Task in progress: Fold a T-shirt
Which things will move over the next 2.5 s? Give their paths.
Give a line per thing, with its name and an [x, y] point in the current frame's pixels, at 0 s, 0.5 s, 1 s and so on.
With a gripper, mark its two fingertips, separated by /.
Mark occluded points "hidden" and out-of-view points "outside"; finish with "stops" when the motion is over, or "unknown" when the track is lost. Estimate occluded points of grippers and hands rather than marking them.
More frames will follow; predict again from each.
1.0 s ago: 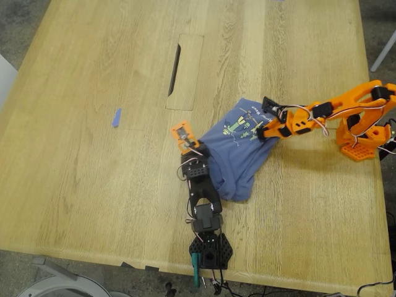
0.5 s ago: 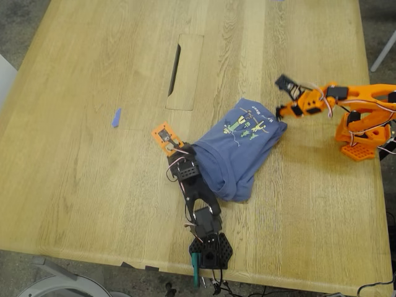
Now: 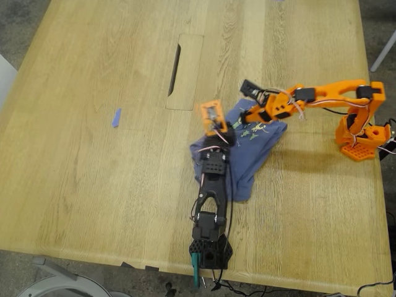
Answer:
left gripper: [225, 130]/[228, 130] [224, 154]/[228, 154] [202, 155]/[206, 153] [180, 167]/[183, 164] [174, 190]/[176, 187] [173, 216]/[174, 213]
right gripper: [242, 120]/[241, 116] [238, 138]/[237, 134] [255, 136]/[254, 133] [276, 116]/[275, 112] [312, 110]/[310, 107] [351, 107]/[349, 106]

